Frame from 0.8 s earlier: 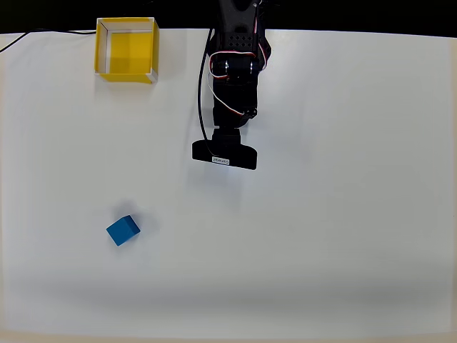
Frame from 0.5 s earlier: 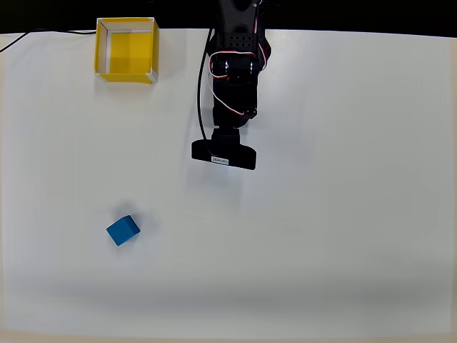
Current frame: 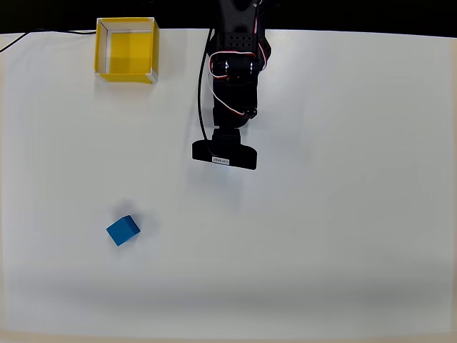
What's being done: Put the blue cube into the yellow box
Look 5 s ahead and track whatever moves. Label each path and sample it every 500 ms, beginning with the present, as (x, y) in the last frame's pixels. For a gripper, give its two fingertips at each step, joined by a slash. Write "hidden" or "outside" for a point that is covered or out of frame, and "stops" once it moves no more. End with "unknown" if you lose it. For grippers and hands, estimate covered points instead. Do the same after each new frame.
blue cube: (123, 230) (123, 230) (123, 230) (123, 230) (123, 230) (123, 232) (121, 236) (113, 232) (91, 197) (77, 157) (91, 94)
gripper: (230, 128)/(230, 128) (222, 145)/(236, 147) (171, 187)/(193, 199) (122, 199)/(149, 223) (108, 216)/(138, 242) (111, 230)/(139, 252) (114, 235)/(130, 246) (109, 239)/(124, 249) (95, 228)/(111, 239) (68, 127)/(78, 146) (86, 39)/(86, 59)

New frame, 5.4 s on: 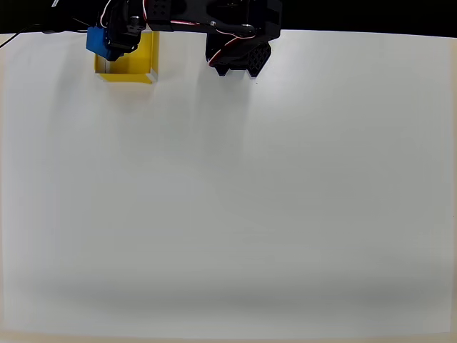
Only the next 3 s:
blue cube: (103, 44) (120, 51) (126, 54) stops
gripper: (112, 36)/(109, 55) (124, 44)/(122, 64) (128, 40)/(126, 73) (95, 19)/(92, 58) (129, 107)/(152, 136) (221, 148)/(230, 148) (228, 132)/(228, 132)

